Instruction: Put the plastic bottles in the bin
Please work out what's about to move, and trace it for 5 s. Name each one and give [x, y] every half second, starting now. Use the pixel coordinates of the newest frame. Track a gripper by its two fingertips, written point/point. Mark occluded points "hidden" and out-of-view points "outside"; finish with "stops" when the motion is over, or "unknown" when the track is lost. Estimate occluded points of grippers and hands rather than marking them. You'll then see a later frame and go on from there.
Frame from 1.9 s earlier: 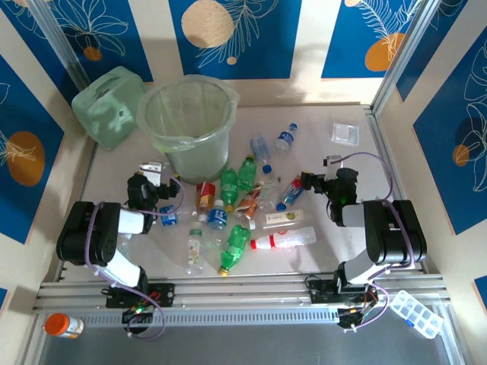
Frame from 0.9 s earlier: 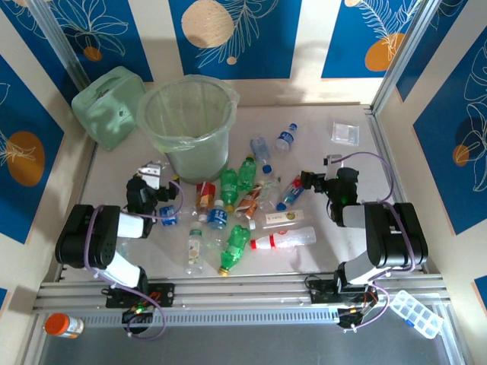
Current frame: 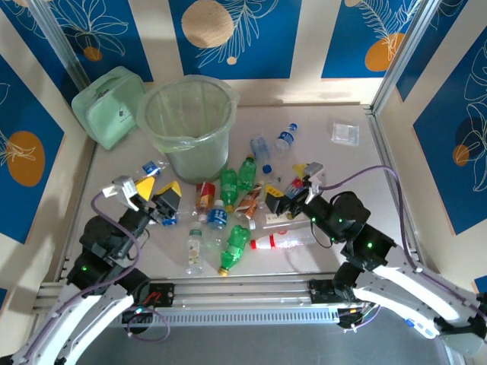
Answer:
white bottle with red cap: [285, 239] [285, 239] [285, 239] [286, 241] [289, 242] [286, 225] [263, 172] [231, 111] [201, 107] [180, 124] hidden
robot's left gripper: [154, 177]/[176, 181] [170, 224]/[189, 216] [158, 223]/[179, 206] [160, 220]/[179, 206] [156, 217]/[174, 203] [156, 215]/[175, 202] [165, 208]/[183, 202] [168, 205]/[186, 202] stops
robot's right gripper: [269, 183]/[295, 166] [285, 211]/[311, 219] [288, 233]/[304, 250] [289, 230]/[297, 243] [295, 234]/[298, 239] [293, 219]/[297, 222] [266, 170]/[272, 169] [221, 91]/[231, 89] [183, 85]/[193, 80] [180, 112]/[194, 103] [179, 113]/[198, 101]

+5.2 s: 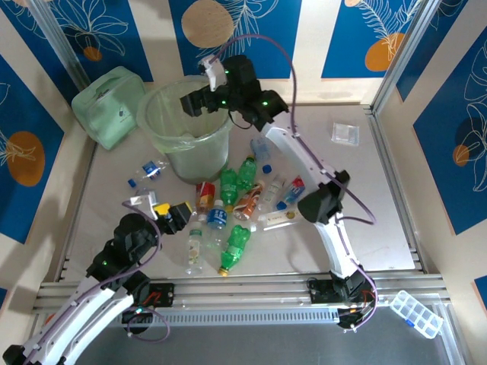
clear bottle with green and white label: [195, 249] [195, 249] [195, 249] [194, 249] [193, 249] [191, 237] [189, 215] [192, 163] [195, 111] [196, 102] [197, 119]
robot's left gripper: [169, 204]/[187, 202] [163, 213]/[187, 204] [169, 237]/[196, 235] [175, 249]/[201, 252] [184, 251]/[203, 253] [181, 246]/[194, 247] [184, 225]/[196, 228] [206, 176]/[220, 181] [193, 98]/[208, 97] [188, 114]/[202, 114] [194, 133]/[206, 133]
robot's right gripper: [183, 101]/[206, 88] [204, 162]/[232, 142] [268, 187]/[294, 187] [264, 201]/[288, 201] [266, 199]/[290, 199] [267, 199]/[290, 199] [262, 200]/[285, 198] [260, 201]/[282, 197] [260, 202]/[281, 198] [255, 202]/[278, 198] [251, 204]/[274, 199]

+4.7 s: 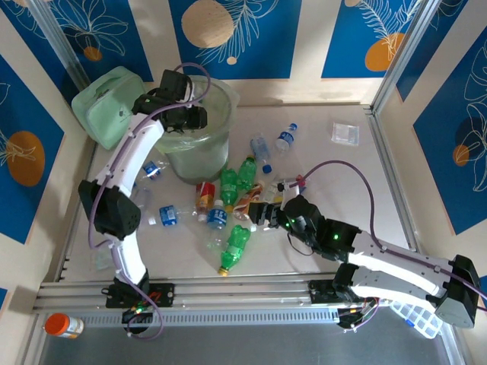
clear bottle with green and white label: [196, 112] [198, 123] hidden hidden hidden hidden hidden hidden hidden hidden hidden
green bottle with yellow cap: [234, 249] [234, 249] [234, 249] [234, 249] [234, 249] [234, 249] [234, 249] [234, 248] [234, 248] [234, 245] [234, 226]
robot's left gripper: [189, 121]/[201, 120] [194, 138]/[206, 138] [192, 139]/[213, 139] [187, 123]/[208, 121] [186, 125]/[207, 126] [212, 157]/[231, 165] [227, 219]/[242, 228] [227, 233]/[244, 242] [229, 238]/[247, 248] [230, 238]/[243, 247] [236, 217]/[248, 226]
robot's right gripper: [253, 202]/[276, 199] [251, 204]/[274, 200] [251, 204]/[275, 199] [253, 201]/[277, 197] [257, 201]/[273, 197] [264, 198]/[276, 197] [278, 192]/[289, 192] [275, 193]/[291, 193] [271, 195]/[290, 195] [277, 178]/[295, 185] [266, 181]/[283, 186]

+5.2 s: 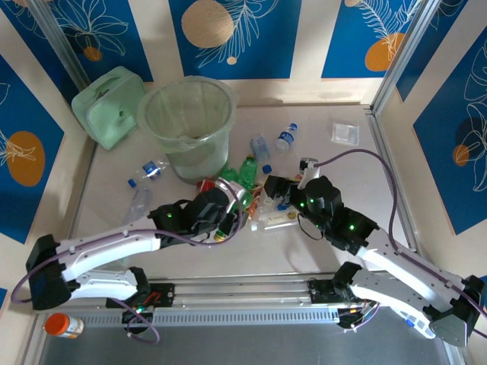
green bottle with yellow cap: [234, 215] [224, 150] [203, 95] [198, 99] [198, 119] [196, 127] [195, 132] hidden hidden hidden hidden
robot's left gripper: [232, 204]/[244, 212] [221, 141]/[236, 146] [198, 84]/[213, 82] [196, 100]/[209, 97] [195, 123]/[207, 121] [190, 130]/[207, 126] [189, 129]/[209, 124] [184, 109]/[205, 106] [141, 150]/[162, 143] [113, 191]/[127, 174] [120, 199]/[132, 180]
robot's right gripper: [269, 177]/[286, 179] [264, 140]/[282, 142] [269, 121]/[286, 127] [266, 122]/[283, 129] [264, 122]/[281, 129] [266, 121]/[283, 129] [268, 120]/[285, 127] [245, 137]/[261, 136] [222, 189]/[238, 180] [228, 198]/[244, 191] [227, 199]/[243, 192]

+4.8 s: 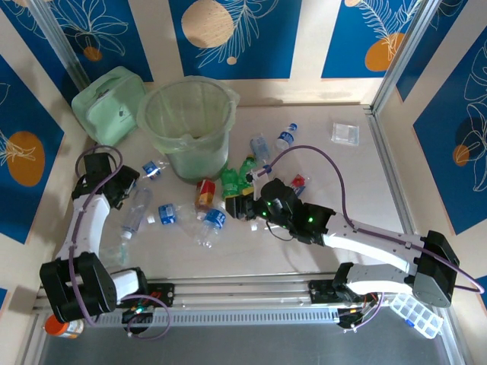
clear bottle with white cap: [136, 213] [136, 213] [142, 209] [153, 210] [165, 212] [162, 216] [157, 211] [148, 198] [146, 162] [163, 109] [184, 89]
clear water bottle with blue label: [174, 213] [174, 213] [175, 213] [181, 226] [187, 236] stops
robot's left gripper: [122, 196]/[133, 178] [124, 209]/[140, 191] [133, 208]/[151, 193] [143, 210]/[159, 198] [151, 213]/[171, 202] [152, 218]/[170, 209] [153, 210]/[163, 203] [142, 198]/[151, 192] [140, 155]/[150, 153] [165, 102]/[173, 100] [190, 74]/[198, 73]
robot's right gripper: [228, 198]/[245, 191] [224, 202]/[241, 195] [219, 203]/[236, 195] [219, 204]/[237, 196] [219, 205]/[235, 197] [208, 211]/[223, 202] [212, 210]/[227, 201] [209, 207]/[225, 196] [209, 170]/[227, 162] [231, 132]/[249, 127] [245, 122]/[263, 118]

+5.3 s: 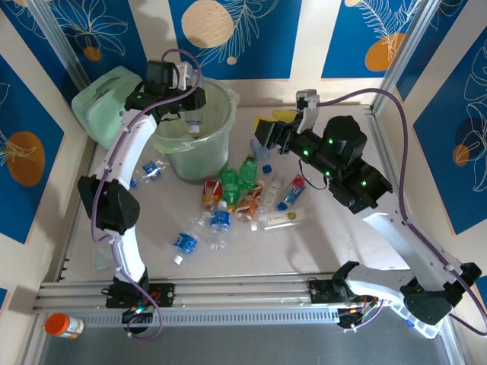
clear bottle with white cap: [193, 103] [198, 119] hidden hidden hidden hidden hidden hidden hidden hidden hidden
small bottle with blue cap and label: [149, 171] [149, 171] [149, 171] [149, 171] [149, 171] [149, 171] [149, 171] [149, 171] [146, 171] [142, 172] [139, 172]
robot's left gripper: [195, 98]/[204, 98] [198, 122]/[210, 121] [195, 127]/[214, 126] [190, 116]/[211, 114] [143, 108]/[166, 102] [111, 158]/[124, 140] [141, 180]/[144, 158] [155, 181]/[156, 159] [156, 179]/[156, 157] [152, 180]/[152, 163] [143, 176]/[144, 162]
robot's right gripper: [257, 118]/[275, 113] [250, 124]/[268, 121] [246, 138]/[263, 138] [234, 144]/[252, 141] [232, 147]/[250, 141] [235, 145]/[252, 140] [237, 143]/[255, 138] [239, 142]/[257, 137] [237, 143]/[255, 138] stops

